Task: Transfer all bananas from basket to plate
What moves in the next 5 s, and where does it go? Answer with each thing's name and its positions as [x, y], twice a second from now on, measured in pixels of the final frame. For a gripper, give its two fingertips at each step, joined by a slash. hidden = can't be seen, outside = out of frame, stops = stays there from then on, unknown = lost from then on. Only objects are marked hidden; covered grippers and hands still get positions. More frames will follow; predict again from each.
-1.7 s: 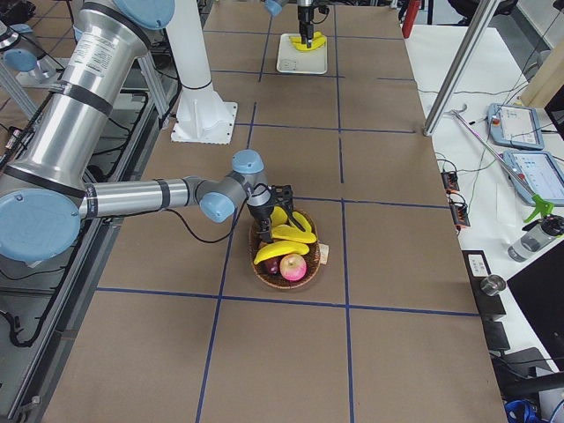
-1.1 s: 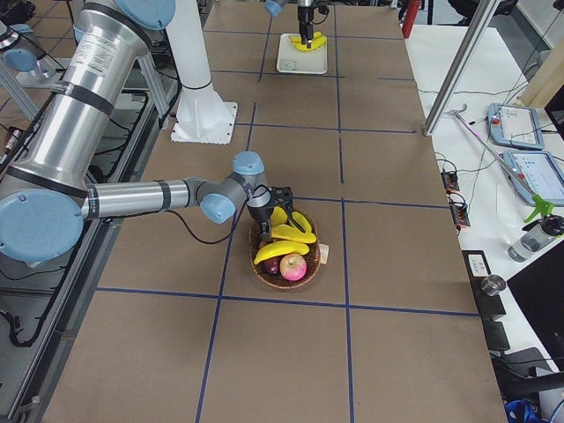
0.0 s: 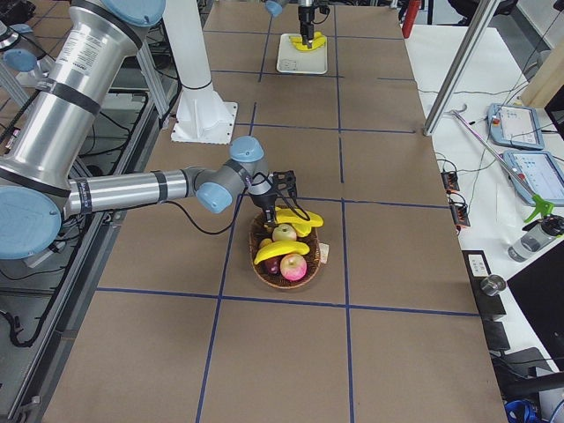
yellow banana: [299, 217] [309, 183] [319, 150] [320, 120] [311, 93] [307, 77] [305, 71] stops
robot's left gripper: [303, 46]/[308, 50] [306, 47]/[310, 49] [310, 48]/[314, 49] [313, 49]/[320, 48] [313, 55]/[321, 52] [312, 61]/[322, 57] [305, 70]/[315, 67] [304, 75]/[311, 74] stops
robot's right gripper: [274, 218]/[275, 227] [287, 189]/[289, 198] [303, 149]/[305, 158] [299, 110]/[300, 119] [290, 82]/[291, 91] [287, 71]/[288, 80] [287, 68]/[287, 77] [287, 68]/[287, 76] [287, 68]/[287, 77] [286, 63]/[286, 79] [286, 62]/[287, 84]

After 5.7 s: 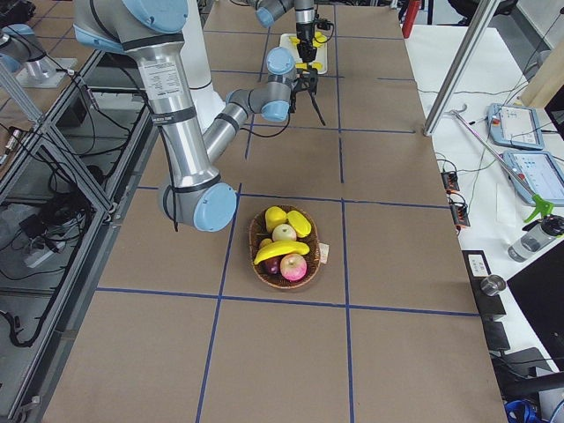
yellow banana: [305, 66] [304, 46] [305, 35] [306, 29] [307, 30] [307, 36] [308, 42] [308, 47] stops
robot's left gripper: [304, 68]/[307, 69] [302, 48]/[304, 51] [305, 29]/[307, 32] [311, 26]/[315, 28] [311, 34]/[315, 36] [313, 43]/[317, 45] [314, 46]/[318, 48] [312, 40]/[322, 45] [313, 40]/[320, 46] [308, 55]/[312, 62] [306, 57]/[310, 63]
robot's right gripper: [295, 88]/[294, 111] [292, 110]/[292, 129] [287, 125]/[290, 142] [286, 127]/[289, 144] [286, 126]/[290, 144] [286, 126]/[290, 143] [286, 126]/[290, 143] [286, 127]/[290, 145] [279, 145]/[285, 162] [268, 164]/[276, 182] [266, 200]/[276, 219]

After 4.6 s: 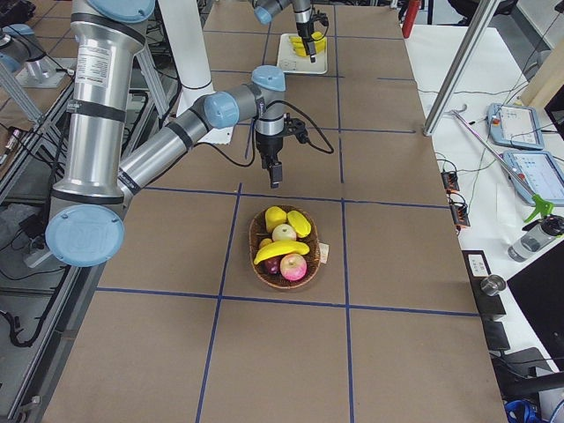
yellow banana: [281, 250] [281, 250] [281, 250] [281, 250] [281, 250] [281, 250] [282, 247] [286, 239] [299, 210] [307, 179] [306, 145]
robot's right gripper: [266, 169]/[274, 187] [266, 208]/[276, 228] [266, 237]/[275, 257] [270, 246]/[278, 264] [270, 246]/[278, 263] [270, 244]/[278, 261] [272, 246]/[277, 255] [277, 235]/[282, 244] [289, 208]/[293, 217] [304, 166]/[307, 175] [303, 129]/[305, 138]

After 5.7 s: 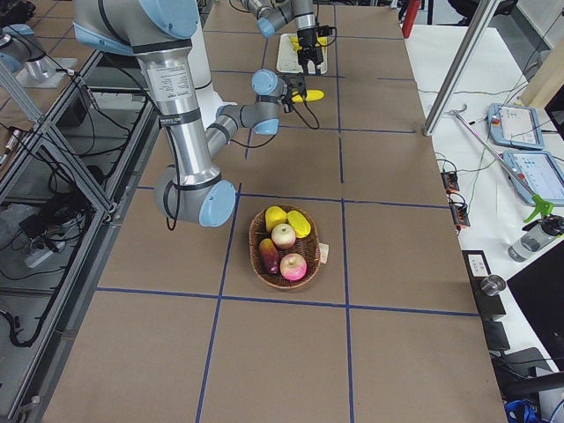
yellow banana: [305, 96] [303, 93] [301, 90] [300, 88] [301, 87] [303, 76] [306, 63] [308, 54] stops
robot's left gripper: [305, 76]/[316, 76] [305, 85]/[316, 85] [301, 90]/[311, 90] [303, 92]/[308, 92] [305, 90]/[310, 91] [314, 77]/[319, 78] [314, 62]/[318, 65] [313, 50]/[316, 53] [312, 48]/[314, 51] [316, 47]/[320, 52] [319, 28]/[322, 37]
robot's right gripper: [292, 94]/[293, 103] [286, 86]/[288, 95] [286, 86]/[288, 94] [286, 83]/[288, 97] [289, 84]/[292, 105] [304, 104]/[305, 125] [308, 144]/[312, 165] [306, 182]/[315, 203] [298, 211]/[312, 233] [297, 215]/[311, 236] [289, 233]/[301, 257]

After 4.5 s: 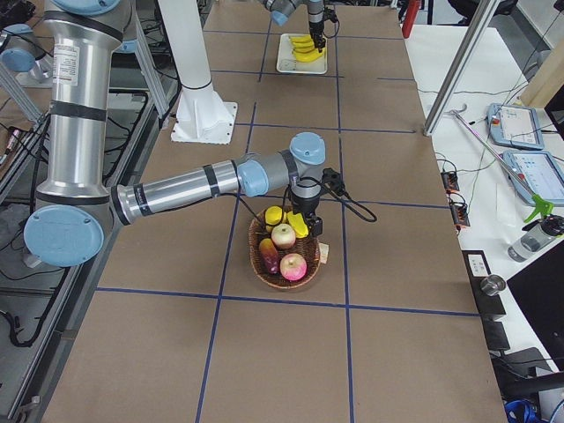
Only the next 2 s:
robot's left gripper: [316, 48]/[320, 53] [319, 30]/[322, 39] [315, 9]/[311, 17] outside/[303, 2] outside
robot's right gripper: [297, 214]/[311, 236] [290, 230]/[302, 254] [276, 257]/[287, 285] [268, 270]/[277, 301] [266, 277]/[272, 308]

